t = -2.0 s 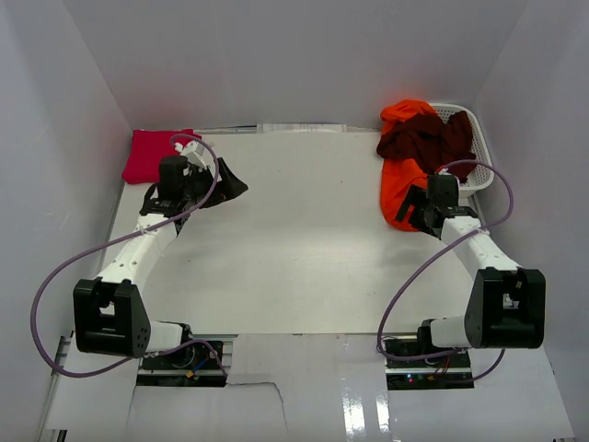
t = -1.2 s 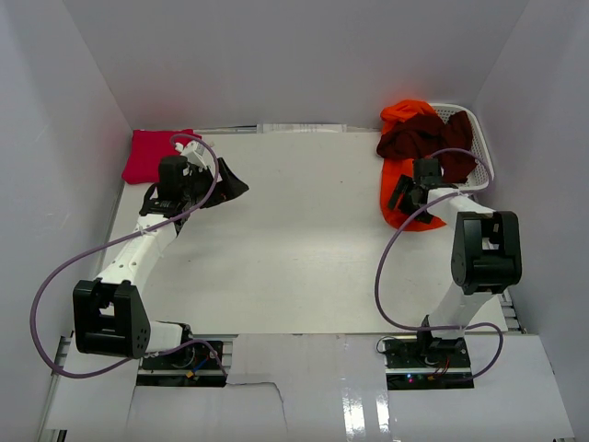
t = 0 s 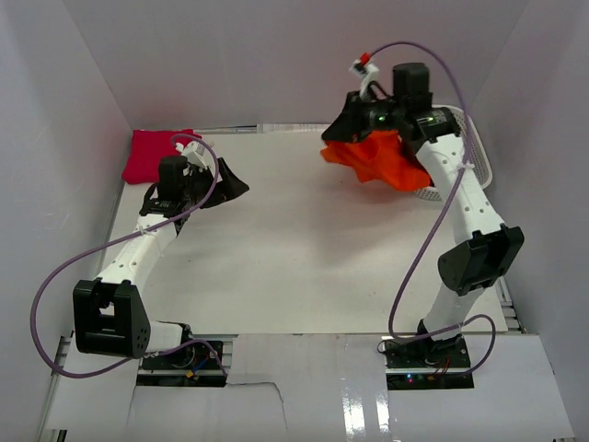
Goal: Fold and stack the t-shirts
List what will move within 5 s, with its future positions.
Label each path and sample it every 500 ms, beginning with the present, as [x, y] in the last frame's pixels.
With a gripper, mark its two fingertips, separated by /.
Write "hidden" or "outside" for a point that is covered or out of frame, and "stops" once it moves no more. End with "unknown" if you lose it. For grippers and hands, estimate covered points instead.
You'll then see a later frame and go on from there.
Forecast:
orange t-shirt: [381, 158] [365, 189] [349, 220] [336, 245] [334, 242] [326, 235] [306, 223] [275, 205] [257, 195] [258, 200] [263, 200]
dark maroon t-shirt: [421, 151] [410, 167] [398, 184] [390, 196] [392, 192] [393, 191] [391, 196] [392, 195] [413, 185] [414, 164] [420, 161]
white perforated basket: [445, 152] [438, 155] [430, 157] [423, 160] [416, 162] [411, 165] [410, 168] [410, 168] [438, 170] [442, 152] [447, 149]
robot's left gripper: [226, 194]/[248, 187] [226, 194]/[248, 187] [244, 198]/[263, 193] [301, 239]/[321, 241] [302, 254]/[320, 262] [300, 251]/[300, 251] [277, 222]/[277, 222] [235, 197]/[235, 197] [214, 184]/[214, 184] [223, 204]/[223, 204] [230, 205]/[230, 205]
robot's right gripper: [321, 136]/[321, 136] [298, 207]/[304, 192] [333, 206]/[360, 198] [355, 182]/[383, 178] [379, 177]/[408, 178] [383, 198]/[413, 199] [386, 209]/[417, 210] [386, 210]/[414, 211] [400, 195]/[405, 195] [400, 170]/[405, 169] [411, 172]/[423, 168]

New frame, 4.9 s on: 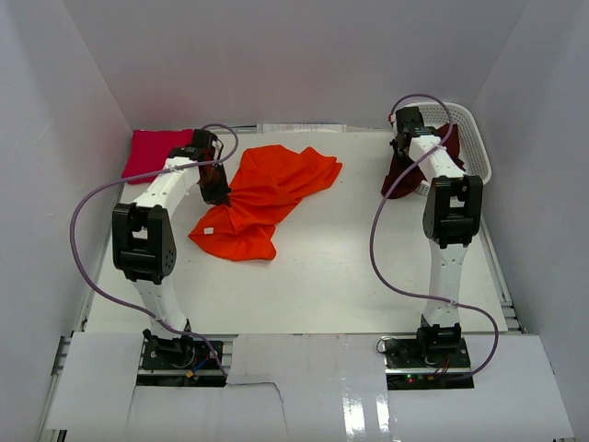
orange t-shirt: [262, 200] [265, 200] [269, 199] [274, 201] [278, 209] [282, 217] [287, 225] [292, 231] [298, 237] [303, 241] [304, 241]
robot's left gripper: [229, 205]/[229, 205] [234, 206]/[234, 206] [242, 205]/[242, 205] [253, 214]/[253, 214] [260, 256]/[260, 256] [262, 261]/[272, 258] [261, 261]/[272, 258] [258, 238]/[275, 235] [277, 192]/[293, 188] [274, 202]/[290, 199] [261, 209]/[277, 206]
robot's right gripper: [411, 171]/[416, 170] [413, 161]/[440, 153] [370, 121]/[398, 119] [311, 211]/[334, 207] [306, 243]/[327, 245] [302, 244]/[316, 246] [311, 239]/[312, 239] [318, 233]/[318, 233] [352, 290]/[353, 290] [359, 281]/[372, 282] [375, 271]/[388, 272]

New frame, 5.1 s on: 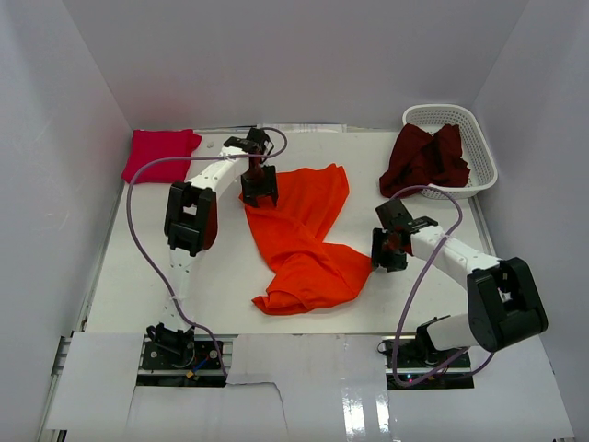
orange t-shirt: [305, 241] [305, 241] [305, 241] [305, 241] [307, 239] [310, 239] [322, 220] [318, 194] [328, 208] stops
robot's left gripper: [259, 208]/[276, 205] [258, 206]/[274, 203] [250, 204]/[267, 201] [231, 206]/[248, 201] [232, 196]/[248, 190] [242, 198]/[249, 195] [252, 188]/[252, 188] [217, 155]/[218, 155] [212, 219]/[237, 208] [248, 253]/[274, 245] [252, 243]/[277, 244]
robot's right gripper: [374, 268]/[387, 269] [366, 261]/[377, 262] [367, 257]/[367, 257] [369, 255]/[369, 255] [377, 238]/[377, 238] [384, 238]/[384, 238] [384, 193]/[384, 193] [396, 165]/[396, 165] [411, 188]/[411, 188] [405, 208]/[405, 208] [402, 208]/[402, 208]

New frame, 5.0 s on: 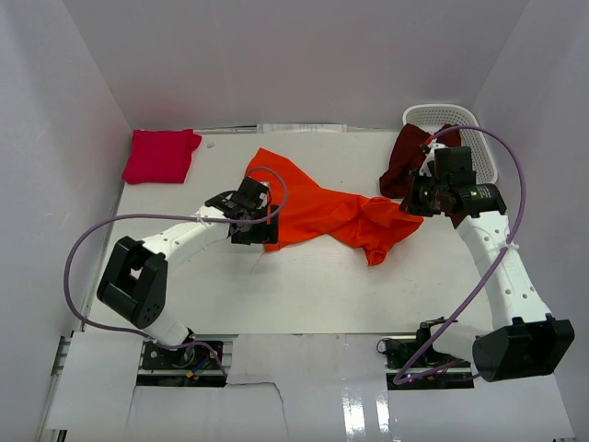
orange t-shirt: [327, 209] [327, 209] [327, 209] [327, 209] [327, 209] [327, 208] [332, 207] [325, 186] [309, 173] [297, 222] [307, 283]
robot's left gripper: [251, 242]/[276, 243] [260, 232]/[278, 241] [265, 228]/[281, 246] [263, 238]/[276, 255] [270, 239]/[277, 248] [275, 236]/[275, 236] [264, 200]/[264, 200] [215, 148]/[215, 148] [181, 131]/[181, 131] [128, 171]/[128, 171] [105, 190]/[105, 190]
robot's right gripper: [402, 208]/[402, 208] [400, 207]/[400, 207] [397, 208]/[397, 208] [397, 207]/[397, 207] [398, 207]/[398, 207] [398, 207]/[398, 207] [387, 196]/[387, 196] [396, 131]/[396, 131] [424, 112]/[424, 112] [474, 179]/[474, 179] [520, 231]/[520, 231]

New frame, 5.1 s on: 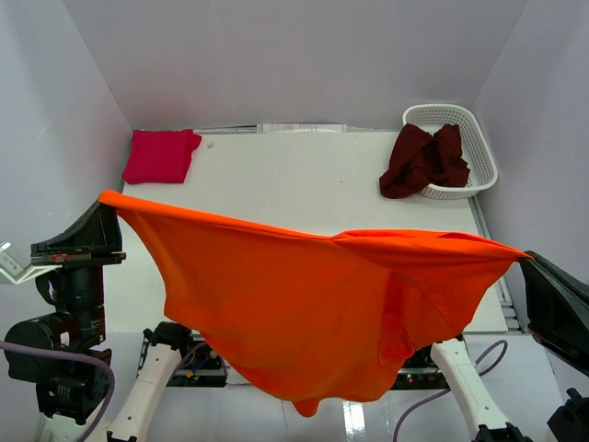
orange t-shirt: [311, 296] [296, 286] [289, 281] [285, 271] [287, 257] [286, 253] [287, 249] [287, 245] stops
robot's left gripper: [106, 190]/[106, 190] [144, 190]/[144, 190] [197, 191]/[197, 191] [216, 174]/[216, 174] [214, 167]/[230, 161] [197, 133]/[219, 124] [199, 163]/[220, 155] [207, 171]/[223, 164] [203, 163]/[216, 157] [207, 162]/[215, 158] [206, 164]/[206, 164]
robot's right gripper: [534, 242]/[534, 242] [454, 188]/[454, 188] [381, 177]/[381, 177] [362, 173]/[362, 173] [358, 157]/[358, 157] [360, 152]/[360, 152] [357, 151]/[357, 151] [355, 154]/[355, 154] [355, 154]/[355, 154] [355, 156]/[355, 156] [357, 160]/[357, 160]

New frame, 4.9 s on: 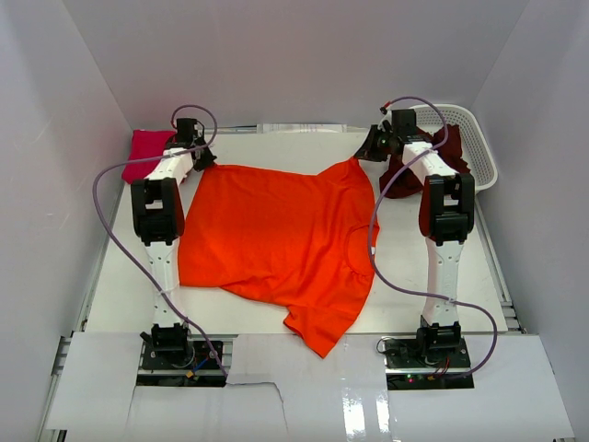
robot's left gripper: [211, 164]/[211, 164] [201, 164]/[201, 164] [206, 164]/[206, 164] [208, 158]/[208, 158] [202, 158]/[213, 148] [204, 166]/[215, 156] [203, 166]/[212, 158] [209, 163]/[209, 163] [210, 166]/[210, 166] [206, 159]/[206, 159] [202, 155]/[202, 155]
robot's right gripper: [356, 156]/[356, 156] [359, 164]/[359, 164] [358, 163]/[358, 163] [357, 166]/[357, 166] [356, 167]/[356, 167] [356, 167]/[356, 167] [355, 168]/[355, 168] [355, 168]/[355, 168] [354, 172]/[354, 172] [359, 169]/[359, 169] [361, 179]/[361, 179]

